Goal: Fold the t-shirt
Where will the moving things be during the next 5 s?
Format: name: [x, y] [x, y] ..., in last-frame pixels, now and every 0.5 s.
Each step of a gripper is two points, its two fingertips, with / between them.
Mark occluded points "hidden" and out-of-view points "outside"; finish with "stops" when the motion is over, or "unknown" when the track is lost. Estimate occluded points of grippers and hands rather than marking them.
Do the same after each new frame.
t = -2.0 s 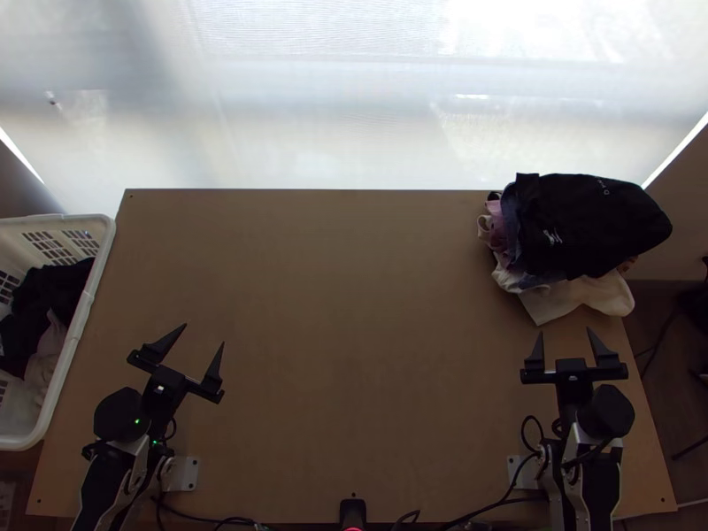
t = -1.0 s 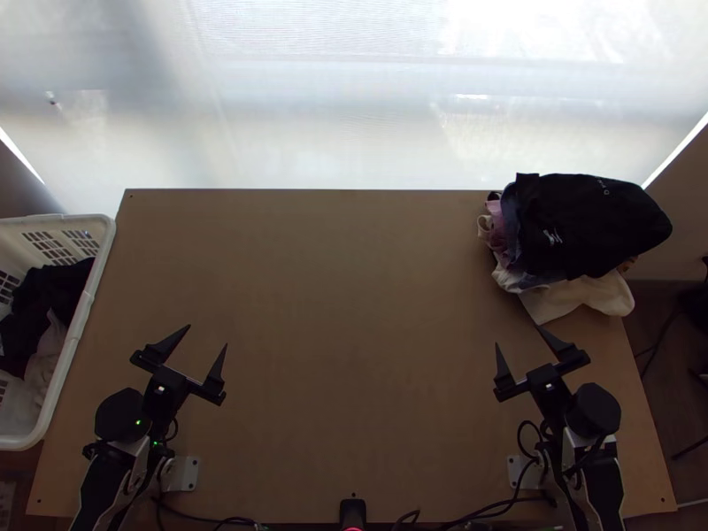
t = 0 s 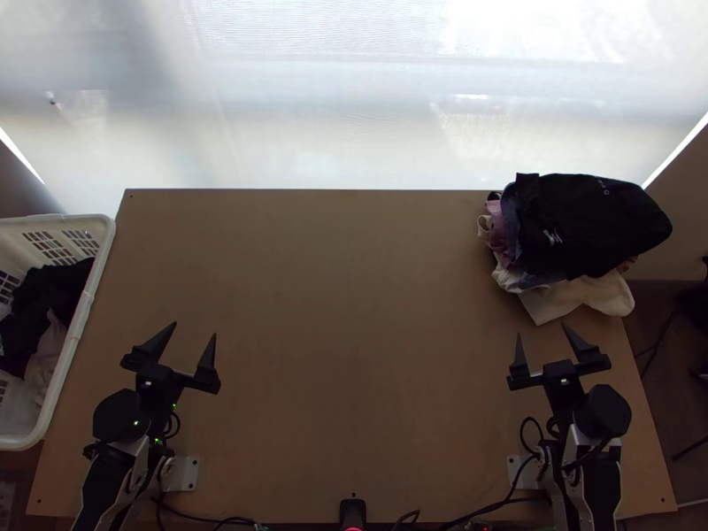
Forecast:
black printed t-shirt: [39, 306] [39, 306] [39, 306] [39, 306] [39, 306] [39, 306] [39, 303] [87, 293] [167, 280] [275, 316] [313, 335]
robot's left gripper: [181, 324]/[221, 338] [118, 308]/[166, 303] [40, 292]/[89, 274] [2, 303]/[44, 286] [9, 302]/[44, 290] [59, 298]/[76, 293] [62, 297]/[62, 297] [33, 233]/[33, 233] [233, 224]/[233, 224] [432, 297]/[432, 297] [492, 312]/[520, 360]
robot's right gripper: [513, 335]/[559, 321] [528, 318]/[579, 309] [539, 269]/[595, 255] [554, 219]/[615, 206] [556, 210]/[618, 197] [536, 209]/[595, 193] [531, 207]/[589, 190] [529, 205]/[587, 187] [543, 237]/[601, 222] [574, 290]/[634, 281] [575, 333]/[632, 330]

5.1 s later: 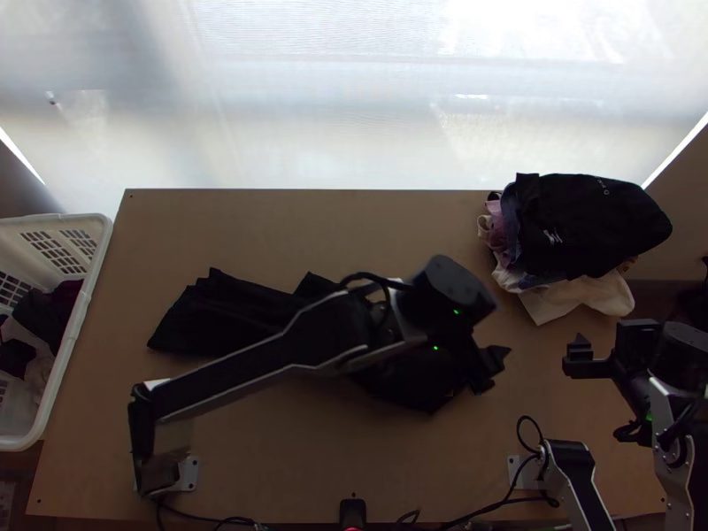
robot's left gripper: [479, 302]/[509, 350] [306, 266]/[330, 304] [229, 294]/[256, 328] [194, 295]/[224, 325] [163, 295]/[192, 322] [160, 303]/[188, 330] [181, 312]/[202, 343] [194, 312]/[202, 330] [191, 323]/[200, 348] [197, 339]/[198, 342] [185, 323]/[185, 323]
robot's right gripper: [570, 334]/[627, 329] [494, 367]/[531, 338] [440, 410]/[456, 368] [423, 423]/[431, 384] [419, 399]/[420, 395] [421, 387]/[421, 386] [437, 388]/[438, 388] [440, 385]/[440, 384] [441, 384]/[441, 383] [442, 380]/[442, 380] [443, 378]/[443, 377]

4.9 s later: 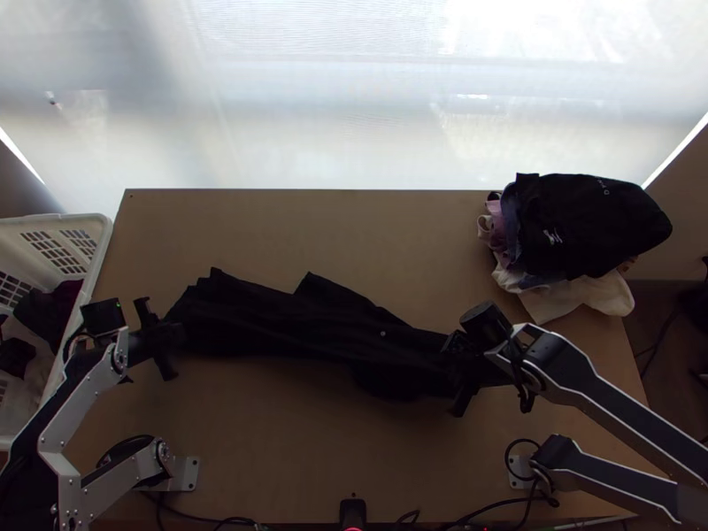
black printed t-shirt: [321, 336] [321, 336] [321, 336] [321, 336] [318, 336] [310, 333] [311, 349] [278, 342] [272, 337] [304, 338] [314, 315]
robot's left gripper: [188, 328]/[188, 328] [175, 318]/[176, 320] [184, 325]/[194, 350] [189, 320]/[194, 336] [192, 328]/[192, 328] [158, 295]/[158, 295] [145, 297]/[145, 297] [77, 283]/[77, 283] [9, 271]/[9, 271] outside [51, 250]/[51, 250]
robot's right gripper: [443, 378]/[443, 378] [442, 377]/[443, 376] [442, 376]/[442, 376] [443, 375]/[443, 375] [444, 373]/[444, 373] [439, 372]/[439, 372] [433, 386]/[434, 386] [481, 325]/[481, 325] [564, 283]/[564, 282] [654, 380]/[655, 379] [632, 299]/[633, 299]

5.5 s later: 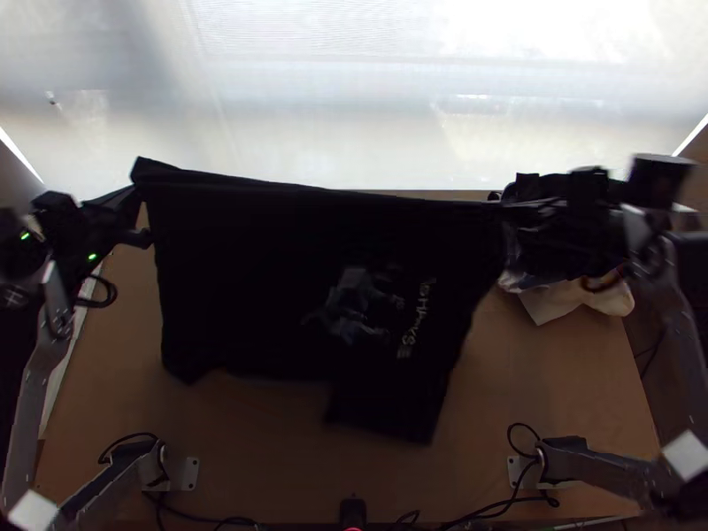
black printed t-shirt: [324, 293] [326, 293] [326, 284] [326, 294] [327, 300] [327, 306] stops
robot's left gripper: [152, 187]/[152, 187] [198, 192]/[198, 192] [201, 190]/[201, 190] [204, 211]/[204, 211] [191, 237]/[191, 237] [195, 253]/[195, 253] [188, 250]/[213, 266] [176, 266]/[200, 292] [180, 331]/[188, 368] [179, 344]/[182, 381] [186, 345]/[190, 381]
robot's right gripper: [484, 210]/[485, 210] [443, 200]/[443, 200] [443, 186]/[443, 186] [429, 218]/[430, 218] [443, 244]/[444, 244] [447, 274]/[448, 274] [425, 294]/[450, 281] [426, 316]/[453, 295] [427, 397]/[444, 359] [426, 418]/[437, 377] [412, 397]/[425, 360]

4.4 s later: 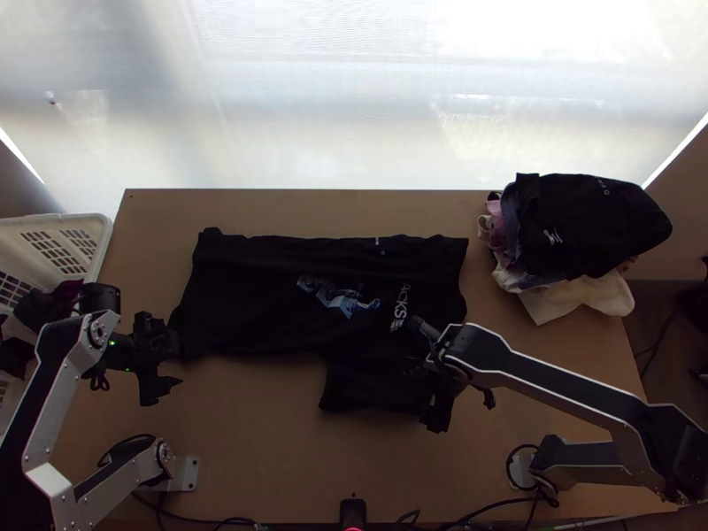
black printed t-shirt: [327, 309] [327, 309] [327, 309] [328, 309] [332, 323] [336, 335] [339, 334] [338, 322] [337, 314] stops
robot's left gripper: [179, 348]/[182, 385] [184, 343]/[189, 380] [185, 338]/[190, 366] [185, 335]/[185, 335] [164, 338]/[164, 338] [162, 360]/[162, 360] [187, 322]/[187, 322] [189, 306]/[189, 306] [206, 293]/[206, 293] [204, 307]/[204, 307] [171, 292]/[190, 306]
robot's right gripper: [428, 420]/[439, 379] [414, 399]/[427, 362] [409, 392]/[422, 358] [410, 382]/[411, 379] [425, 393]/[425, 393] [451, 419]/[451, 419] [447, 360]/[448, 359] [466, 333]/[466, 333] [451, 309]/[451, 308] [443, 301]/[445, 300] [441, 308]/[458, 288]

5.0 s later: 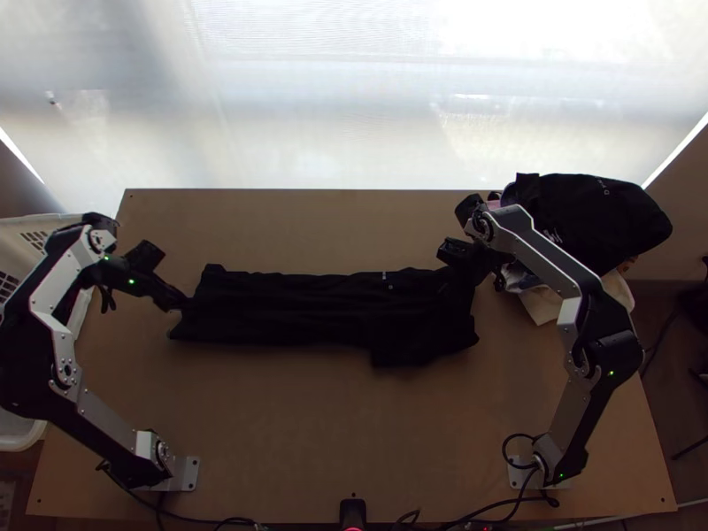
black printed t-shirt: [335, 312] [335, 312] [335, 312] [335, 312] [335, 312] [335, 312] [335, 312] [332, 313] [323, 316] [319, 317] [347, 316]
robot's left gripper: [171, 292]/[190, 306] [154, 266]/[180, 283] [176, 287]/[201, 319] [192, 308]/[208, 346] [225, 330]/[231, 363] [230, 323]/[236, 355] [224, 300]/[232, 332] [220, 310]/[221, 314] [197, 316]/[197, 319] [198, 303]/[199, 306] [271, 294]/[271, 296]
robot's right gripper: [441, 308]/[458, 288] [460, 293]/[484, 271] [424, 290]/[426, 288] [387, 311]/[387, 311] [378, 316]/[378, 316] [380, 318]/[380, 318] [379, 322]/[379, 322] [377, 325]/[377, 325] [367, 333]/[367, 333] [370, 301]/[370, 301] [427, 273]/[427, 273]

